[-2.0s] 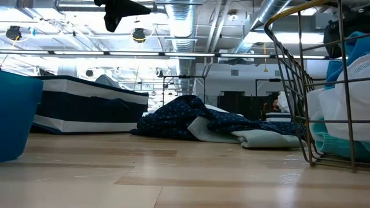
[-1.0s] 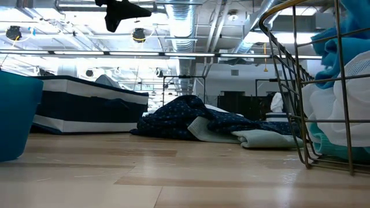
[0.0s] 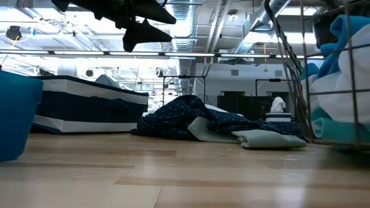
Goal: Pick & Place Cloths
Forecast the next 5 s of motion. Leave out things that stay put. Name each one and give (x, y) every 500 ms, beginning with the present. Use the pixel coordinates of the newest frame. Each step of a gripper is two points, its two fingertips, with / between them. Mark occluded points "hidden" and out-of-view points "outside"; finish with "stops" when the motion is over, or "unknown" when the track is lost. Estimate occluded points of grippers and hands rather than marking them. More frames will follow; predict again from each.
navy dotted cloth: (197, 118) (197, 118) (197, 119) (197, 119) (197, 120) (185, 102) (169, 85) (146, 74) (128, 65) (147, 76) (140, 67)
white cloth: (194, 120) (194, 120) (194, 120) (194, 120) (194, 120) hidden hidden hidden (132, 128) stops
pale green towel: (246, 135) (246, 135) (246, 135) (246, 135) (246, 135) (244, 134) (241, 132) (235, 134) (230, 137) stops
bright blue cloth: (342, 51) (336, 54) (332, 57) stops
metal wire basket: (330, 69) (324, 80) (321, 87) stops
robot's left gripper: (172, 37)/(176, 23) (173, 36)/(178, 23) (176, 33)/(179, 23) (194, 63)/(200, 57) (191, 102)/(198, 104) (188, 101)/(189, 101) outside outside outside outside outside
robot's right gripper: (368, 113)/(367, 114) (359, 42)/(356, 47) outside outside outside outside outside outside outside outside outside

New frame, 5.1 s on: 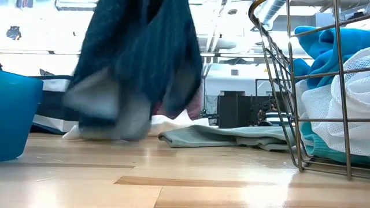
navy dotted cloth: (139, 65) (147, 49) (153, 49) (159, 49) (160, 48) (172, 42) (193, 31) (178, 23) (150, 23) (110, 28) (110, 49)
robot's left gripper: outside outside outside outside (151, 5)/outside outside outside outside outside outside (108, 29)/(108, 29)

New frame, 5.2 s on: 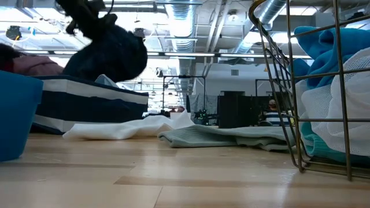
navy dotted cloth: (110, 58) (107, 80) (95, 87) hidden (98, 90) (98, 90) (100, 87) (101, 87) hidden hidden hidden
robot's left gripper: (109, 43)/(109, 43) (89, 83)/(90, 83) (64, 100)/(65, 100) (68, 110)/(77, 110) (74, 97)/(89, 94) (82, 83)/(95, 79) (90, 74)/(100, 70) (85, 71)/(95, 67) (108, 59)/(115, 53) (118, 72)/(118, 72) (94, 109)/(94, 109)

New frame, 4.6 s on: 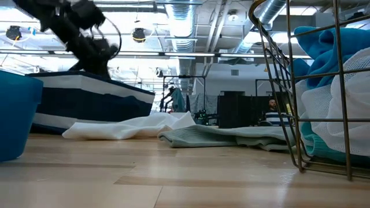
white cloth: (131, 127) (131, 127) (131, 127) (131, 127) (131, 127) (129, 127) (118, 130) (138, 73) (110, 21) (63, 6) (62, 9)
robot's left gripper: (112, 83)/(112, 83) (93, 110)/(93, 110) (116, 65)/(119, 63) (151, 29)/(154, 19) (177, 91)/(183, 88) (170, 117)/(178, 120) (163, 136)/(164, 136) (170, 44)/(170, 44) outside outside outside

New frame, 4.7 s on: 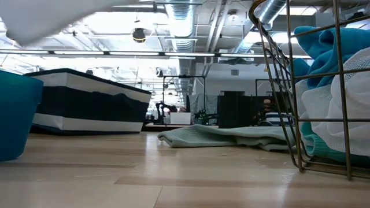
white cloth: (49, 6) (70, 12) (91, 17) hidden (327, 14) (331, 25) (335, 36) (328, 33) (315, 24) stops
pale green towel: (230, 137) (230, 137) (230, 137) (230, 137) (230, 137) (230, 137) (229, 137) (224, 137) (219, 136) stops
bright blue cloth: (332, 57) (332, 57) (332, 57) (332, 57) (332, 57) (334, 60) (335, 60) (330, 54) (321, 44) stops
metal wire basket: (321, 87) (321, 87) (321, 87) (321, 87) (321, 87) (320, 87) (319, 87) (316, 88) (311, 91) stops
robot's left gripper: outside outside outside outside outside outside outside outside (174, 29)/(177, 14) (201, 95)/(206, 91) (195, 145)/(199, 148)
robot's right gripper: outside outside outside outside outside outside outside outside (357, 8)/(348, 43) outside/(331, 17) outside/(332, 17)

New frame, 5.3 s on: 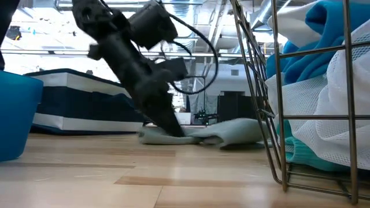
pale green towel: (209, 133) (175, 32) hidden (14, 12) hidden hidden hidden hidden hidden hidden hidden
robot's left gripper: (184, 135)/(184, 135) outside outside outside outside outside outside outside outside outside (62, 11)/(62, 11)
robot's right gripper: outside/(335, 16) outside/(321, 9) outside/(316, 10) outside/(316, 10) outside/(313, 10) outside/(305, 12) outside/(303, 12) outside outside outside (302, 3)/(302, 3)

